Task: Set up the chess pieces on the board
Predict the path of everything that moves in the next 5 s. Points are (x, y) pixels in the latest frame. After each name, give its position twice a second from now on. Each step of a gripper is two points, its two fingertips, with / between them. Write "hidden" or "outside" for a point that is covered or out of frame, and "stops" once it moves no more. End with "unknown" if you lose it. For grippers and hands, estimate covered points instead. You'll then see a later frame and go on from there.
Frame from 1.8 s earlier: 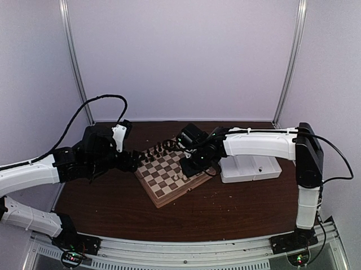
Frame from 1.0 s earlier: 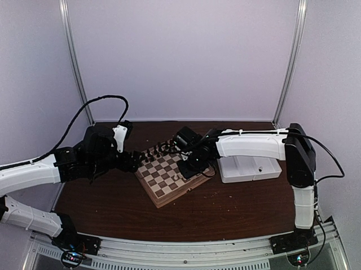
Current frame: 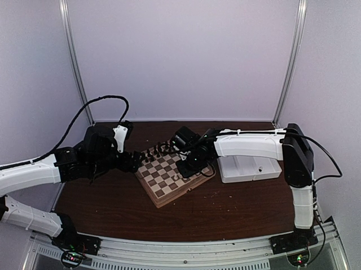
robot's left gripper: (125, 148)/(144, 155) (125, 148)/(144, 156) (126, 149)/(145, 156) (126, 149)/(145, 157) (127, 148)/(145, 156) (127, 148)/(145, 156) (127, 148)/(146, 156) (128, 149)/(147, 156) (135, 145)/(156, 152) (132, 139)/(153, 146) (128, 133)/(150, 140)
robot's right gripper: (185, 172)/(188, 171) (185, 172)/(188, 171) (186, 174)/(189, 172) (186, 174)/(189, 173) (185, 173)/(188, 172) (184, 174)/(189, 171) (183, 174)/(190, 170) (197, 147)/(206, 143) (247, 142)/(255, 142) (254, 136)/(262, 137) (254, 135)/(260, 137)

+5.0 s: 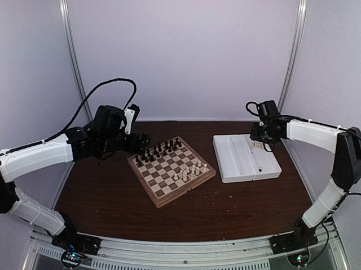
robot's left gripper: (128, 133)/(150, 140) (125, 142)/(145, 144) (128, 155)/(147, 155) (130, 152)/(150, 152) (130, 150)/(150, 150) (132, 156)/(152, 156) (130, 163)/(150, 163) (128, 160)/(149, 161) (128, 157)/(149, 158) (129, 155)/(149, 156) (129, 150)/(150, 152)
robot's right gripper: (254, 135)/(261, 136) (260, 136)/(267, 138) (262, 148)/(270, 150) (261, 152)/(267, 153) (255, 154)/(263, 156) (256, 154)/(263, 156) (255, 160)/(262, 162) (259, 161)/(267, 162) (256, 167)/(266, 168) (253, 166)/(262, 168) (251, 163)/(259, 165)

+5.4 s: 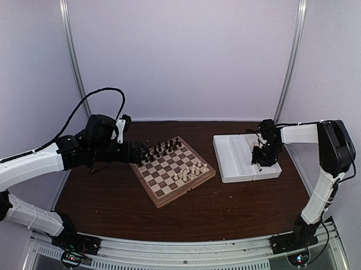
white chess pawn: (259, 168) (259, 168) (259, 168) (259, 168) (259, 168) (260, 168) (260, 169) (259, 169) hidden (213, 146) (188, 161)
robot's left gripper: (126, 148)/(147, 150) (126, 153)/(146, 156) (127, 155)/(146, 158) (129, 156)/(148, 158) (134, 150)/(154, 153) (133, 144)/(153, 148) (132, 144)/(152, 150) (133, 144)/(153, 150) (136, 146)/(155, 151) (160, 149)/(175, 150) (157, 148)/(172, 149)
robot's right gripper: (252, 163)/(261, 165) (257, 162)/(266, 164) (258, 161)/(268, 163) (258, 160)/(268, 162) (259, 163)/(269, 165) (259, 163)/(269, 164) (258, 167)/(267, 168) (260, 166)/(263, 167) (252, 148)/(255, 148) (219, 147)/(221, 146) (191, 163)/(192, 161)

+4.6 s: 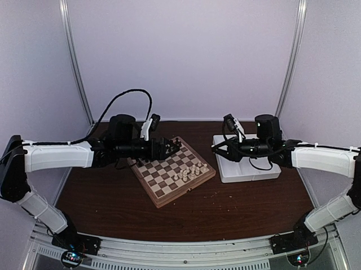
white chess pawn: (213, 146) (182, 165) (161, 177) (156, 184) stops
robot's left gripper: (165, 148)/(179, 149) (150, 151)/(167, 152) (136, 164)/(153, 163) (133, 172)/(150, 171) (132, 178)/(148, 176) (133, 180)/(149, 178) (133, 178)/(149, 176) (133, 178)/(149, 177) (134, 177)/(148, 175) (139, 175)/(149, 170) (139, 175)/(149, 168)
robot's right gripper: (212, 149)/(214, 148) (182, 168)/(184, 166) (162, 178)/(164, 176) (157, 185)/(159, 183) (155, 185)/(159, 182) (156, 187)/(160, 184) (156, 188)/(161, 184) (157, 187)/(162, 184) (158, 187)/(162, 184) (158, 185)/(163, 181) (155, 184)/(162, 179)

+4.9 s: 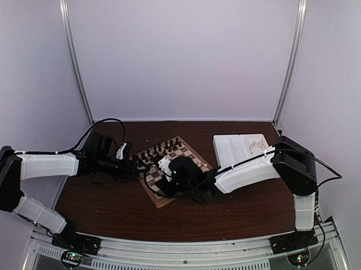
white chess pawn: (155, 183) (156, 187) (158, 186) (156, 180) (154, 177) (153, 176) (153, 177) (153, 177) (153, 178) (154, 180) (158, 181)
robot's left gripper: (139, 175)/(149, 169) (138, 174)/(148, 168) (137, 174)/(147, 168) (144, 177)/(152, 168) (150, 177)/(154, 169) (153, 175)/(155, 172) (154, 177)/(156, 172) (155, 178)/(157, 174) (155, 178)/(155, 177) (150, 176)/(151, 175) (160, 176)/(161, 177)
robot's right gripper: (156, 184)/(163, 178) (157, 188)/(163, 183) (159, 186)/(161, 184) (159, 182)/(162, 180) (155, 180)/(157, 178) (154, 181)/(156, 178) (154, 180)/(157, 178) (155, 180)/(157, 178) (153, 182)/(159, 177) (161, 166)/(170, 160) (217, 136)/(230, 132)

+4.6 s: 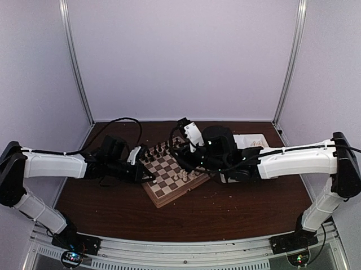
white chess pawn: (154, 181) (159, 181) (164, 180) (169, 180) stops
robot's left gripper: (153, 178)/(154, 178) (161, 177)/(163, 177) (170, 176)/(171, 177) (168, 177)/(169, 178) (168, 179)/(170, 181) (167, 179)/(170, 182) (169, 179)/(171, 181) (163, 173)/(171, 180) (147, 154)/(163, 166) (136, 154)/(155, 165) (138, 157)/(156, 168)
robot's right gripper: (171, 151)/(181, 146) (227, 134)/(240, 131) (237, 137)/(251, 133) (238, 137)/(252, 134) (238, 139)/(252, 135) (238, 139)/(252, 135) (239, 140)/(253, 136) (242, 141)/(257, 138) (253, 146)/(261, 147) (258, 142)/(264, 145) (253, 141)/(258, 144)

